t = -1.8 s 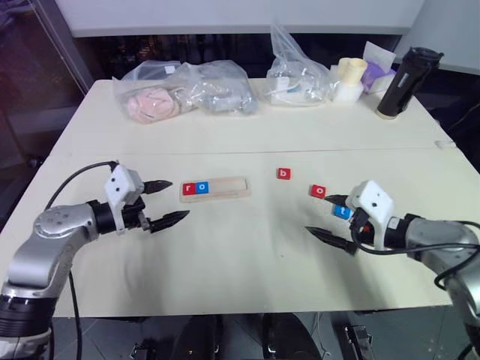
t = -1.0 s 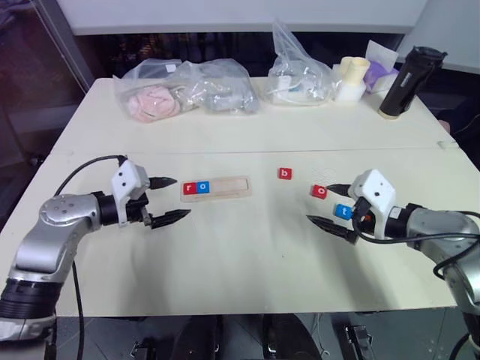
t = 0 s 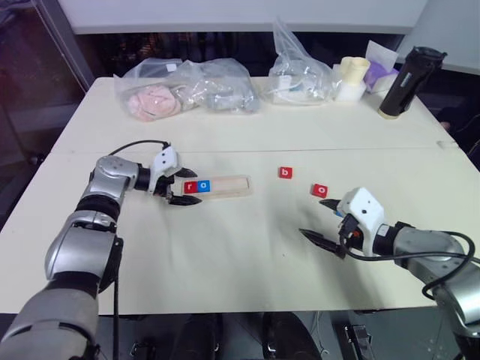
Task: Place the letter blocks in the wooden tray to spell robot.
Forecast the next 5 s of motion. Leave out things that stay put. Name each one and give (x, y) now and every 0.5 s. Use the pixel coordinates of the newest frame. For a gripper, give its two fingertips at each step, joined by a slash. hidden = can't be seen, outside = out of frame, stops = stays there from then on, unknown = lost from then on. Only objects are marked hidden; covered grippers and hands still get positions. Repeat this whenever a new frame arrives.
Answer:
wooden tray: (216, 188) (218, 187) (218, 187) (219, 189) (222, 194) (229, 203) (242, 215) (254, 226) (262, 233) stops
red letter r block: (191, 187) (192, 187) (193, 187) (194, 189) (196, 193) (202, 202) (214, 213) (225, 224) (232, 230) stops
blue letter o block: (203, 186) (205, 186) (205, 186) (207, 188) (209, 192) (215, 201) (228, 212) (240, 224) (247, 230) stops
left gripper: (198, 175)/(203, 201) (197, 178)/(202, 203) (197, 178)/(202, 203) (198, 179)/(203, 204) (201, 184)/(204, 207) (208, 193)/(209, 217) (218, 203)/(221, 229) (229, 213)/(234, 240) (235, 217)/(241, 246) (234, 208)/(240, 239) (233, 198)/(239, 232)

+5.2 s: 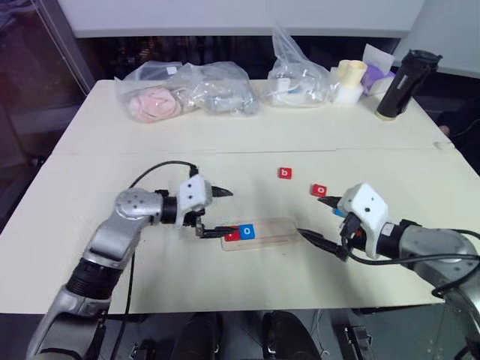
wooden tray: (260, 234) (259, 234) (257, 233) (253, 232) (248, 235) (253, 234) stops
red letter r block: (232, 233) (230, 233) (228, 233) (223, 233) (219, 236) (224, 235) stops
blue letter o block: (247, 232) (245, 232) (243, 232) (239, 231) (234, 233) (239, 232) stops
red letter b block: (285, 173) (283, 173) (281, 172) (275, 172) (279, 177) (330, 196) (338, 228) (325, 234) stops
left gripper: (233, 194)/(239, 229) (222, 188)/(230, 224) (212, 184)/(222, 221) (206, 182)/(217, 220) (207, 176)/(219, 212) (217, 173)/(227, 209) (217, 179)/(223, 217) (216, 193)/(217, 233) stops
right gripper: (317, 199)/(297, 229) (308, 186)/(284, 206) (299, 176)/(274, 186) (288, 168)/(262, 171) (286, 175)/(268, 177) (335, 193)/(316, 196) (342, 223)/(323, 225) (341, 225)/(311, 229) (341, 224)/(326, 251) (338, 225)/(325, 254) (330, 225)/(318, 248)

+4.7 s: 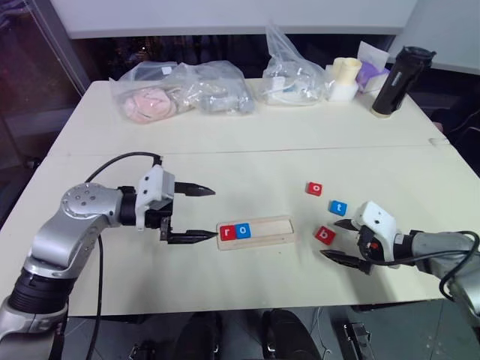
red letter b block: (325, 236) (323, 236) (319, 235) (282, 228) (259, 224) (258, 227) (257, 229) stops
left gripper: (216, 193)/(218, 234) (214, 193)/(217, 234) (212, 196)/(216, 236) (208, 203)/(210, 245) (205, 205)/(207, 249) (206, 201)/(209, 244) (207, 198)/(211, 241) (209, 198)/(213, 241) (212, 198)/(215, 241) stops
right gripper: (334, 223)/(319, 251) (328, 226)/(317, 247) (319, 227)/(314, 243) (280, 219)/(281, 236) (256, 215)/(260, 233) (255, 218)/(258, 235) (253, 218)/(258, 242) (262, 209)/(264, 237) (291, 196)/(278, 211) (320, 183)/(293, 184) (321, 182)/(295, 182)

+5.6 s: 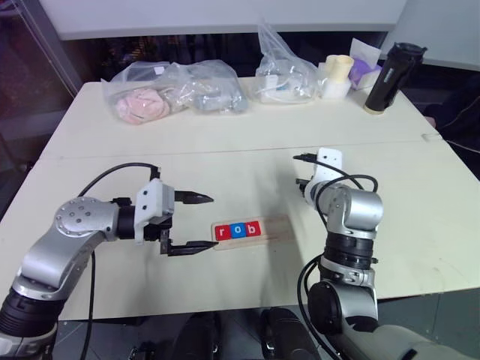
red letter o block: hidden (339, 207) (336, 226) (333, 232) (333, 232) (332, 233) (331, 234) (310, 218) (282, 222) (273, 225) (273, 228)
left gripper: (214, 200)/(219, 243) (218, 202)/(222, 245) (220, 199)/(223, 242) (221, 197)/(225, 240) (223, 197)/(227, 240) (221, 201)/(225, 243) (219, 205)/(221, 247) stops
right gripper: (315, 182)/(299, 184) (341, 201)/(324, 204) (345, 224)/(328, 228) (347, 223)/(320, 228) (339, 212)/(325, 239) (333, 216)/(327, 243) (329, 225)/(328, 244) (309, 209)/(309, 227) (279, 213)/(282, 230) (270, 217)/(274, 234) (267, 214)/(273, 239)

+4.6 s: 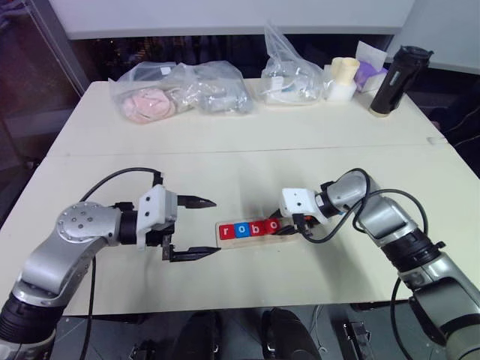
blue letter t block: hidden hidden (337, 207) (336, 207) (336, 206) (336, 206) (336, 205) (337, 205) (337, 230) stops
right gripper: (269, 218)/(273, 234) (267, 213)/(272, 240) (266, 206)/(273, 239) (268, 202)/(273, 235) (292, 196)/(286, 223) (347, 181)/(322, 192) (352, 196)/(322, 200) (347, 202)/(326, 205) (346, 228)/(328, 233) (341, 228)/(324, 233) (340, 219)/(324, 244)

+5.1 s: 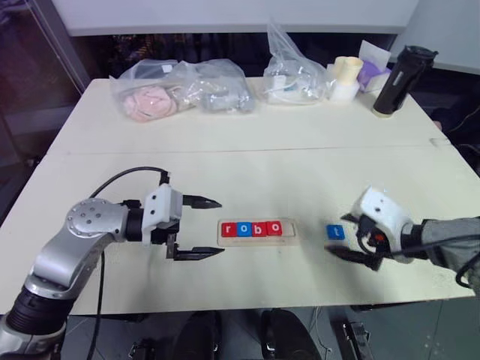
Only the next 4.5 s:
blue letter t block: (335, 232) (336, 231) (331, 227) (319, 218) (302, 224) (293, 227) (291, 227) (289, 226) stops
right gripper: (341, 218)/(325, 247) (345, 215)/(343, 248) (335, 216)/(333, 240) (318, 209)/(317, 226) (301, 215)/(301, 233) (292, 218)/(294, 236) (289, 218)/(292, 236) (287, 215)/(289, 235) (286, 209)/(288, 235) (284, 202)/(287, 235)

